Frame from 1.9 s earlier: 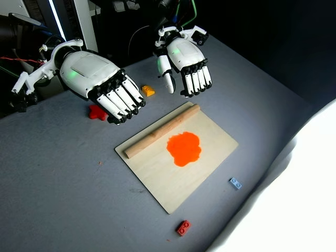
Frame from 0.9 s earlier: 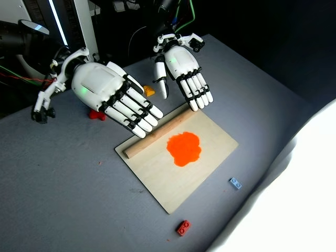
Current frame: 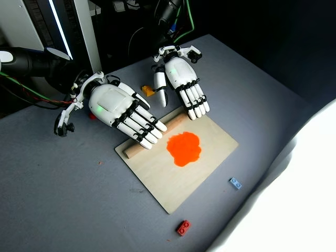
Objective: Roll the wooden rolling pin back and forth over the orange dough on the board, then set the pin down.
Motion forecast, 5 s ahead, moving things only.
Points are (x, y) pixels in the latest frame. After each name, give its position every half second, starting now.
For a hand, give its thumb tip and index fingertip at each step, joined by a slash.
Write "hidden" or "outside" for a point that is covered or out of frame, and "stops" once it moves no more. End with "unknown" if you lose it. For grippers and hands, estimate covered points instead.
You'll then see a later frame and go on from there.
wooden rolling pin: (162, 131) (162, 131) (163, 132) (163, 132) (164, 134) (165, 136) (167, 138) (168, 140) (171, 143) (173, 145) (175, 148)
left robot hand: (149, 108)/(166, 130) (153, 117)/(170, 139) (155, 121)/(171, 143) (158, 123)/(174, 147) (159, 128)/(176, 152) (160, 132)/(176, 156) (161, 134)/(177, 159) (163, 137)/(178, 162) (165, 140)/(181, 166) (168, 142)/(184, 169) (170, 144)/(186, 172)
right robot hand: (164, 106)/(193, 119) (167, 110)/(193, 123) (170, 113)/(197, 126) (165, 116)/(198, 128) (171, 117)/(200, 130) (175, 119)/(202, 133) (176, 121)/(204, 135) (178, 123)/(205, 138) (180, 126)/(208, 140) (183, 129)/(211, 143) (185, 132)/(215, 146)

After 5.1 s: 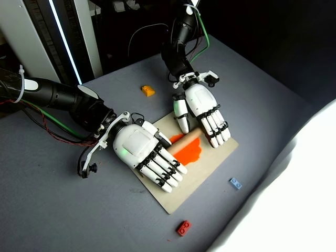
wooden rolling pin: (176, 148) (181, 157) (182, 159) (183, 159) (184, 160) (186, 162) (187, 163) (188, 165) (188, 166) stops
left robot hand: (171, 145)/(186, 172) (175, 156)/(189, 186) (173, 160)/(187, 191) (173, 160)/(187, 191) (175, 159)/(190, 191) (178, 158)/(195, 189) (181, 158)/(198, 189) (182, 160)/(199, 190) (183, 161)/(201, 192) stops
right robot hand: (186, 133)/(216, 147) (187, 135)/(216, 149) (189, 137)/(219, 152) (191, 139)/(221, 154) (193, 142)/(223, 158) (193, 145)/(224, 161) (194, 148)/(225, 165) (196, 150)/(227, 167) (197, 152)/(228, 169) (196, 152)/(227, 169) (193, 150)/(223, 168)

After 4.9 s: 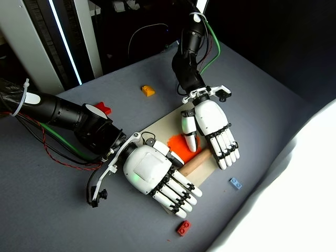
wooden rolling pin: (188, 168) (187, 167) (186, 166) (184, 164) (182, 162) (181, 161) (179, 159) (177, 158) (175, 156) (172, 153) (169, 151)
left robot hand: (183, 164)/(201, 195) (183, 160)/(201, 189) (181, 157)/(199, 186) (178, 153)/(196, 182) (175, 150)/(193, 179) (173, 147)/(191, 176) (170, 146)/(188, 174) (168, 145)/(185, 173) (165, 142)/(183, 170) (163, 138)/(180, 166) (159, 136)/(178, 163)
right robot hand: (193, 151)/(224, 169) (191, 147)/(220, 165) (188, 142)/(216, 160) (187, 137)/(216, 154) (186, 132)/(215, 148) (184, 129)/(212, 144) (178, 125)/(207, 141) (177, 122)/(205, 138) (176, 118)/(203, 135) (172, 115)/(199, 131) (168, 112)/(195, 129)

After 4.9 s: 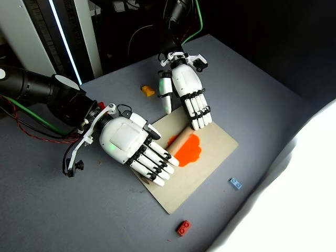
wooden rolling pin: (170, 152) (167, 148) (166, 146) (164, 145) (163, 144) (162, 142) stops
left robot hand: (160, 137)/(178, 164) (156, 133)/(174, 160) (153, 129)/(170, 156) (150, 127)/(167, 154) (149, 130)/(166, 156) (149, 131)/(166, 158) (149, 132)/(165, 159) (149, 133)/(166, 160) (150, 133)/(166, 160) (151, 133)/(167, 161) (152, 132)/(170, 160)
right robot hand: (169, 113)/(196, 130) (164, 109)/(191, 126) (161, 106)/(187, 123) (158, 103)/(185, 121) (157, 101)/(182, 119) (156, 100)/(181, 119) (156, 99)/(180, 118) (158, 101)/(182, 120) (160, 103)/(186, 122) (163, 106)/(190, 124) (162, 102)/(190, 124)

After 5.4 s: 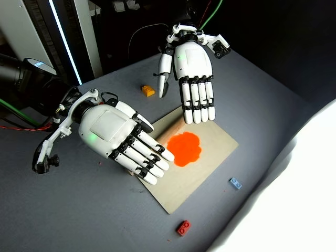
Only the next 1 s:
left robot hand: (153, 130)/(173, 160) (156, 123)/(168, 150) (156, 126)/(164, 144)
right robot hand: (161, 97)/(188, 123) (161, 88)/(186, 108) (168, 83)/(189, 95)

